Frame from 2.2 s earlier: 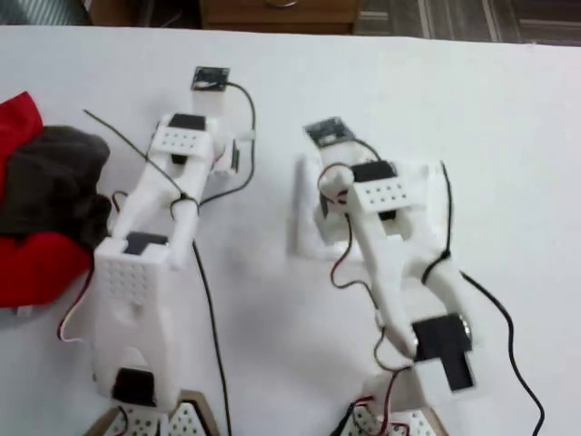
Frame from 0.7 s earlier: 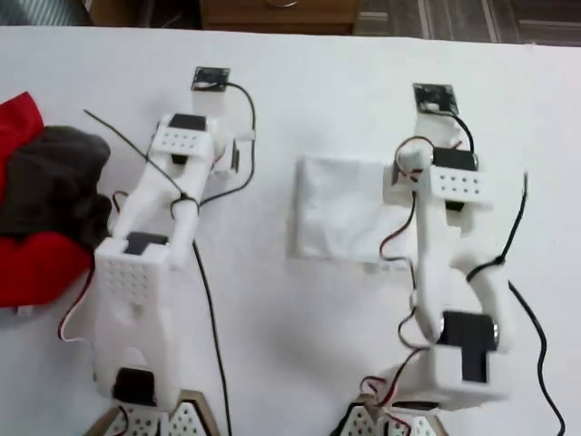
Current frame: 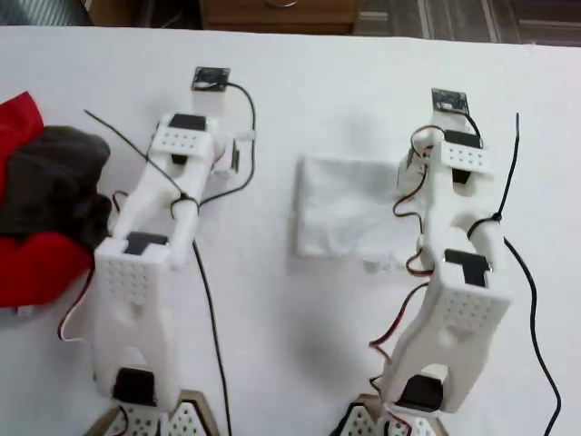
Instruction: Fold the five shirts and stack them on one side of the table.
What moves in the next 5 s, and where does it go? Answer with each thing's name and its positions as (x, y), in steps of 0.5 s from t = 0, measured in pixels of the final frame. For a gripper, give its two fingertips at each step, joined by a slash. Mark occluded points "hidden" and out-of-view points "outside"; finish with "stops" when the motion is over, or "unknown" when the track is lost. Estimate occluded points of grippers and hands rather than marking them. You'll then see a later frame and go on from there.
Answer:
white folded shirt: (367, 212) (367, 212) (367, 212) (378, 208) (435, 193) (458, 174) (466, 171) (472, 169) stops
left gripper: (207, 186)/(213, 187) (207, 186)/(213, 187) (207, 186)/(213, 187) (207, 186)/(214, 187) (208, 186)/(214, 187) (208, 186)/(214, 187) (208, 186)/(214, 187) (196, 183)/(202, 183) (134, 166)/(141, 165) (72, 148)/(79, 147) (5, 153)/(13, 149)
right gripper: (407, 193)/(436, 196) (408, 194)/(430, 197) (409, 195)/(423, 197) (423, 191)/(431, 192) (487, 168)/(494, 168) (499, 158)/(507, 158) (505, 157)/(515, 157) (510, 153)/(522, 153) (510, 138)/(527, 139) (510, 123)/(533, 126) (493, 126)/(518, 127)

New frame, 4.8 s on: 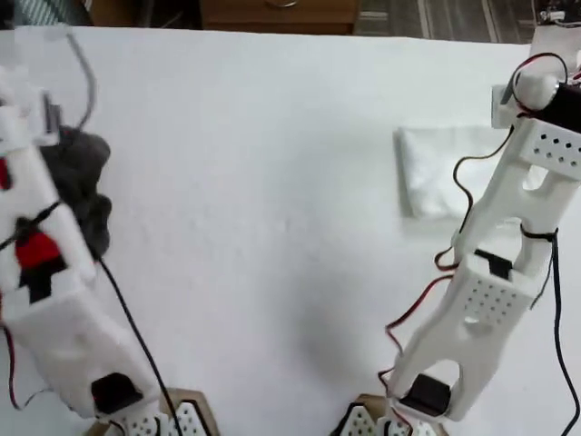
red shirt: (25, 227) (25, 227) (25, 227) (25, 227) (25, 227) (26, 229) (26, 231) (20, 216) (27, 170) (115, 156) (203, 143)
left gripper: (35, 138)/(43, 136) outside outside (2, 265)/(38, 267) (2, 265)/(40, 266) (4, 266)/(45, 267) (15, 269)/(51, 275) (22, 269)/(30, 271) outside outside outside
right gripper: (510, 114)/(536, 117) (457, 154)/(481, 152) (436, 197)/(458, 193) (439, 208)/(459, 203) (441, 209)/(461, 204) (441, 209)/(461, 204) (441, 209)/(461, 204) (441, 209)/(461, 205) (440, 214)/(460, 209) (432, 233)/(453, 229) (425, 252)/(446, 249)

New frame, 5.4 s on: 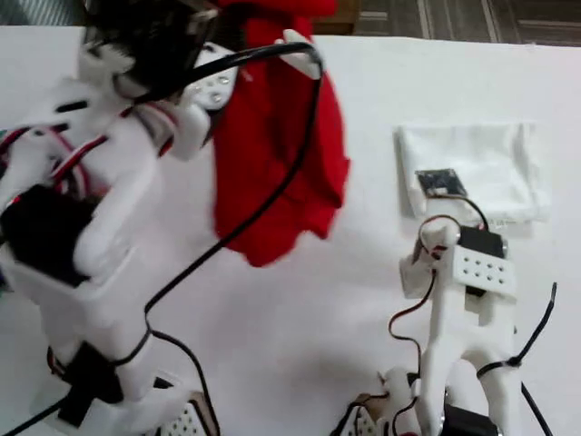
red shirt: (274, 132) (250, 163) (229, 187) (221, 188) stops
left gripper: (223, 11)/(238, 15) (172, 103)/(182, 104) (125, 178)/(132, 178) (103, 184)/(110, 183) (94, 186)/(102, 184) stops
right gripper: (419, 268)/(440, 265) (407, 255)/(429, 253) (383, 231)/(405, 229) (320, 185)/(344, 183) (282, 179)/(309, 177) (259, 191)/(290, 185) (254, 191)/(269, 189) (283, 182)/(292, 181) (315, 170)/(334, 166) (286, 185)/(310, 180) (269, 193)/(285, 190)

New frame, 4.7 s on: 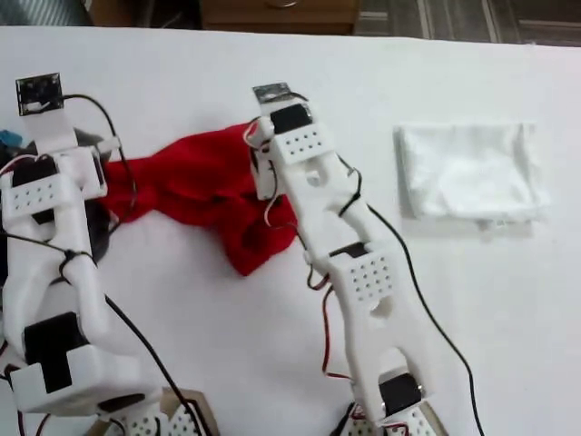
red shirt: (219, 188) (219, 188) (219, 188) (219, 188) (230, 187) (269, 183) (332, 170) (363, 174) (365, 163) stops
left gripper: (94, 186)/(102, 184) (94, 186)/(102, 184) (94, 186)/(102, 184) (94, 186)/(102, 184) (89, 187)/(104, 184) (86, 182)/(113, 180) (118, 162)/(143, 167) (194, 156)/(219, 164) (261, 180)/(285, 189) (273, 179)/(299, 179) (289, 179)/(309, 175)
right gripper: (269, 193)/(294, 188) (270, 193)/(279, 191) (262, 183)/(290, 180) (264, 191)/(279, 188) (295, 174)/(303, 173) (348, 128)/(356, 126) (409, 94)/(418, 94) (392, 58)/(403, 56) (411, 26)/(423, 25) stops

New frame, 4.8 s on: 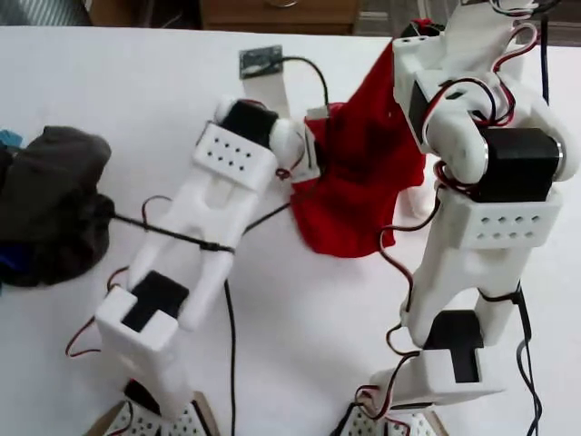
red shirt: (365, 162) (366, 162) (350, 165) (309, 183) (268, 200) (263, 203) stops
left gripper: (280, 178)/(307, 173) (303, 182)/(311, 180) (271, 183)/(279, 181) (216, 191)/(224, 189) (161, 200)/(169, 197) (136, 205)/(170, 218) (159, 247)/(184, 276) (163, 279)/(188, 304) (157, 274)/(182, 301) (156, 263)/(182, 289) (154, 263)/(182, 291)
right gripper: (413, 25)/(425, 25) (413, 25)/(425, 25) (415, 35)/(427, 34) (384, 86)/(394, 84) (352, 138)/(361, 135) (372, 196)/(380, 193) (372, 216)/(380, 213) (372, 225)/(380, 223) (372, 228)/(380, 225) stops

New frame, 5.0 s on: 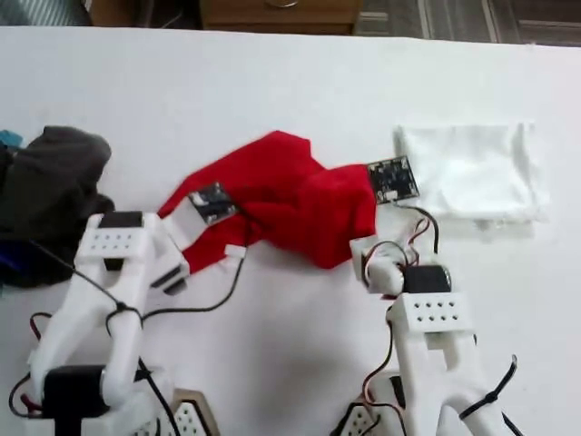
red shirt: (265, 205) (265, 205) (265, 205) (265, 205) (265, 205) (265, 205) (273, 203) (283, 200) (291, 190) (299, 179) (304, 173)
left gripper: (154, 263)/(182, 291) (155, 263)/(183, 291) (155, 261)/(183, 289) (155, 253)/(183, 280) (157, 254)/(184, 280) (165, 262)/(185, 281) (168, 242)/(180, 254) (162, 217)/(169, 224) (121, 187)/(129, 191) (80, 156)/(88, 159) (53, 135)/(62, 137)
right gripper: (371, 231)/(379, 228) (371, 231)/(379, 228) (371, 231)/(379, 228) (371, 231)/(379, 228) (371, 231)/(379, 228) (371, 231)/(379, 228) (372, 223)/(380, 221) (381, 207)/(389, 205) (436, 140)/(447, 141) (491, 72)/(506, 77) (528, 27)/(545, 35)

